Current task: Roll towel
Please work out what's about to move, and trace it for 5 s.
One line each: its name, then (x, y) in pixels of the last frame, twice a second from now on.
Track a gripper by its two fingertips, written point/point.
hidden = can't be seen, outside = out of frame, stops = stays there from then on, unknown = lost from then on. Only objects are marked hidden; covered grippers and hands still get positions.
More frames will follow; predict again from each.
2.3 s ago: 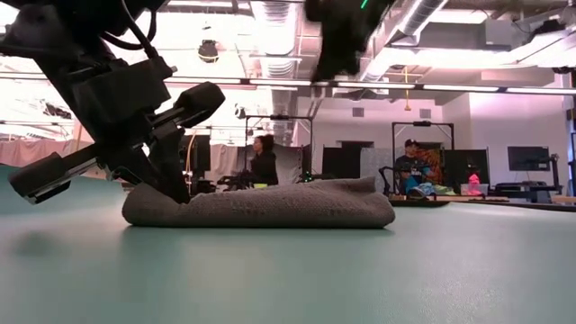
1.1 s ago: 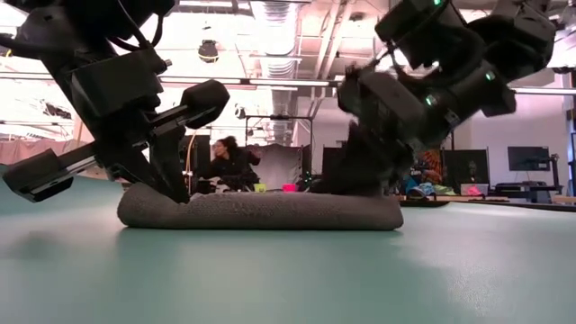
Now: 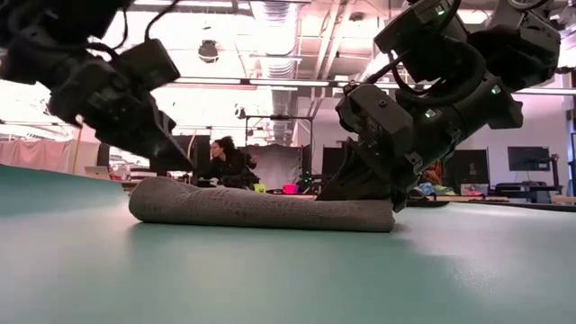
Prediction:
grey towel: (258, 210) (258, 210) (263, 212) (264, 212) (265, 212) (264, 212) (263, 212) (262, 209) (261, 206) (263, 203) (272, 196)
robot's left gripper: (191, 163)/(191, 163) (193, 171)/(193, 171) (176, 228)/(176, 228) (169, 234)/(169, 234) (173, 230)/(173, 230) (172, 231)/(172, 231) (170, 233)/(170, 233) (175, 227)/(175, 227) (141, 232)/(141, 232) (121, 223)/(121, 223) (198, 154)/(198, 154)
robot's right gripper: (327, 237)/(327, 238) (326, 238)/(327, 238) (327, 226)/(328, 227) (355, 61)/(344, 81) (353, 192)/(331, 171) (382, 275)/(372, 238) (373, 261)/(373, 238) (373, 250)/(373, 247) (395, 198)/(396, 200) (386, 185)/(389, 189) (396, 168)/(398, 172)

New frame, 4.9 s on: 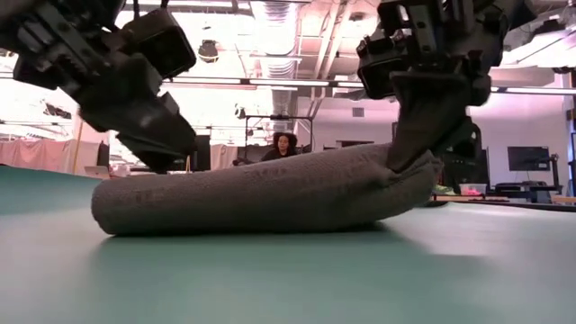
grey towel: (270, 196) (278, 197) (283, 199) (275, 199) (267, 198) (259, 203) (263, 187) (261, 189) (265, 196) (269, 202) (266, 206)
robot's left gripper: (190, 146)/(190, 146) (196, 174)/(196, 174) (192, 208)/(192, 208) (128, 251)/(128, 251) (105, 251)/(105, 251) (97, 240)/(97, 240) (100, 128)/(100, 128) (218, 51)/(218, 51) (222, 115)/(222, 115) (209, 175)/(209, 175) (194, 204)/(194, 204)
robot's right gripper: (392, 166)/(394, 170) (402, 171)/(404, 175) (404, 174)/(406, 178) (380, 147)/(382, 152) (371, 173)/(374, 177) (380, 215)/(385, 218) (382, 235)/(387, 238) (381, 234)/(385, 237) (378, 234)/(382, 236) (378, 233)/(382, 236) (372, 230)/(378, 235)

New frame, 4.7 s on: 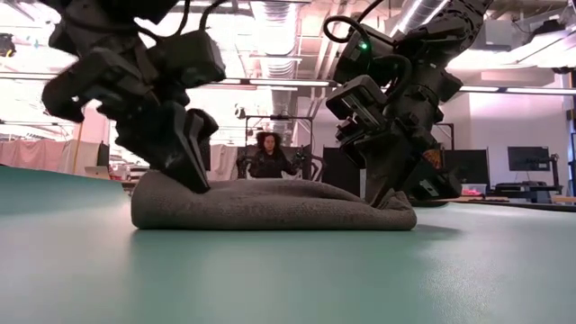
grey towel: (270, 205) (264, 206) (265, 204) (265, 204) (263, 207) (265, 209) (279, 205) (287, 201) (288, 198) (289, 195) (292, 193)
robot's left gripper: (203, 189)/(203, 189) (182, 212)/(182, 212) (177, 218)/(177, 218) (175, 219)/(175, 219) (176, 219)/(176, 219) (175, 220)/(175, 220) (170, 221)/(170, 221) (155, 245)/(155, 245) (154, 240)/(154, 240) (144, 210)/(144, 210) (207, 122)/(207, 122)
robot's right gripper: (379, 234)/(383, 237) (352, 204)/(365, 217) (369, 102)/(361, 120) (366, 146)/(336, 133) (371, 220)/(340, 200) (383, 259)/(363, 240) (381, 230)/(377, 228) (413, 189)/(409, 196) (379, 173)/(380, 181) (381, 210)/(385, 217) (389, 206)/(393, 213)

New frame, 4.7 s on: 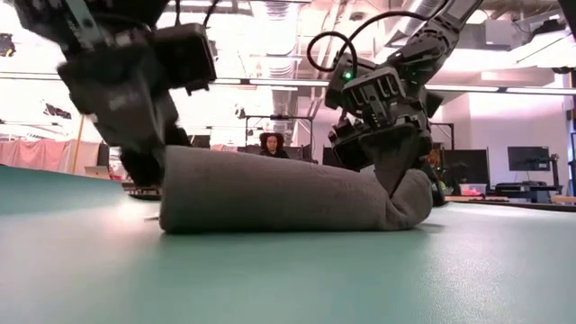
robot's left gripper: (153, 142)/(153, 142) (223, 128)/(223, 128) (216, 201)/(216, 201) (178, 235)/(178, 235) (136, 169)/(136, 169) (203, 39)/(203, 39) (206, 21)/(206, 21) (219, 93)/(219, 93) (211, 147)/(211, 147) (235, 158)/(235, 158) (198, 207)/(198, 207)
robot's right gripper: (389, 211)/(394, 218) (390, 206)/(394, 213) (392, 199)/(396, 207) (389, 177)/(393, 185) (397, 220)/(403, 227) (395, 221)/(401, 229) (392, 226)/(398, 233) (387, 228)/(393, 235) stops

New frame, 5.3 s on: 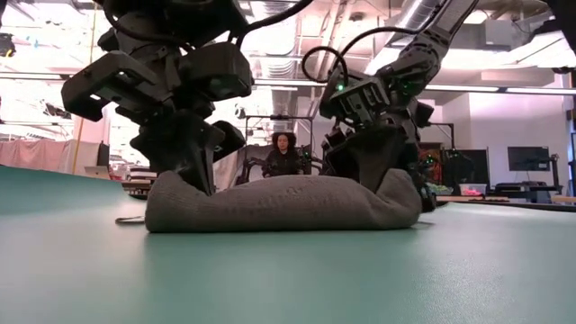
grey towel: (284, 203) (278, 198) (278, 197) (277, 200) (275, 205) (273, 204) (270, 203) (269, 202) stops
robot's left gripper: (174, 230)/(174, 230) (172, 234)/(172, 234) (173, 234)/(173, 234) (174, 234)/(174, 234) (175, 211)/(175, 211) (147, 238)/(147, 238) (149, 244)/(149, 244) stops
robot's right gripper: (366, 205)/(376, 220) (335, 156)/(341, 171) (329, 112)/(330, 127) (343, 183)/(343, 189) (359, 216)/(360, 219) (360, 218)/(362, 221) (351, 213)/(355, 216) (333, 111)/(332, 115) (372, 128)/(342, 123) (379, 208)/(347, 193) (394, 253)/(367, 235)

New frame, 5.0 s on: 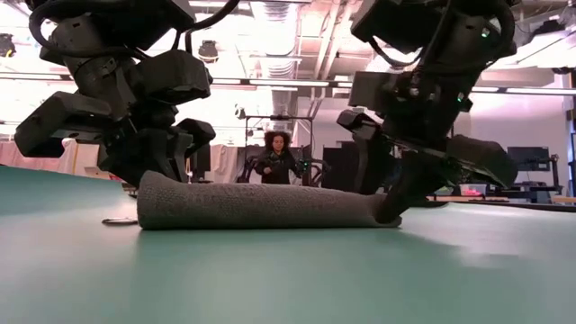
grey towel: (265, 205) (279, 200) (269, 190) (252, 187) (231, 188) (217, 185) (215, 181) (216, 182) (218, 185) (220, 192) (226, 192)
robot's left gripper: (148, 245)/(148, 245) (143, 243)/(143, 243) (116, 232)/(116, 232) (97, 238)/(97, 238) (126, 212)/(126, 212) (118, 189)/(118, 189) (182, 53)/(182, 53) (160, 58)/(160, 58) (191, 133)/(191, 133) (175, 186)/(175, 186) (199, 149)/(199, 149)
robot's right gripper: (394, 253)/(367, 235) (401, 196)/(398, 196) (381, 163)/(380, 166) (351, 161)/(353, 165) (323, 188)/(325, 191) (312, 193)/(315, 196) (318, 195)/(320, 198) stops

